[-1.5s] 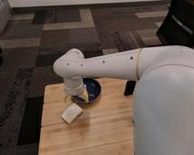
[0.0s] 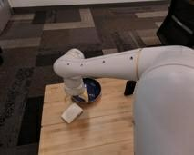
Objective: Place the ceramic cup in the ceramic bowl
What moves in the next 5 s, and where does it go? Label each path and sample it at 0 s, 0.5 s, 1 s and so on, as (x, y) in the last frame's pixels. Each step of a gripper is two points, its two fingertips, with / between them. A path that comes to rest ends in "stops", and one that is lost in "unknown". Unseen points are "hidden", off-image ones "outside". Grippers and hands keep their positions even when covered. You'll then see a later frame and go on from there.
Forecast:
robot's right gripper: (68, 101)/(87, 99) (68, 101)/(87, 99) (68, 101)/(87, 99) (68, 101)/(87, 99) (71, 100)/(90, 98) (83, 99)/(101, 98) (106, 101)/(125, 99) (106, 101)/(125, 99) (114, 102)/(135, 102) (117, 102)/(138, 103) (117, 103)/(138, 104)

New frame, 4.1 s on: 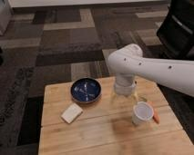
white cup: (142, 113) (142, 113) (142, 113) (142, 113) (142, 113) (141, 112) (138, 109) (132, 93) hidden hidden hidden
robot's right gripper: (117, 102)/(138, 102) (117, 102)/(138, 103) (117, 104)/(137, 105) (117, 106)/(137, 107) (118, 105)/(138, 107) (121, 106)/(135, 107) (129, 104)/(130, 104) (122, 87)/(124, 86) (104, 79)/(106, 79) (88, 73)/(89, 73) (77, 74)/(78, 74)

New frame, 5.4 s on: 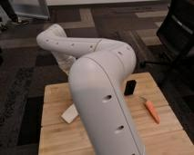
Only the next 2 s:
robot's right gripper: (77, 78)/(78, 78) (78, 84)/(79, 83) (76, 87)/(81, 83) (71, 89)/(86, 79) (72, 90)/(86, 80)

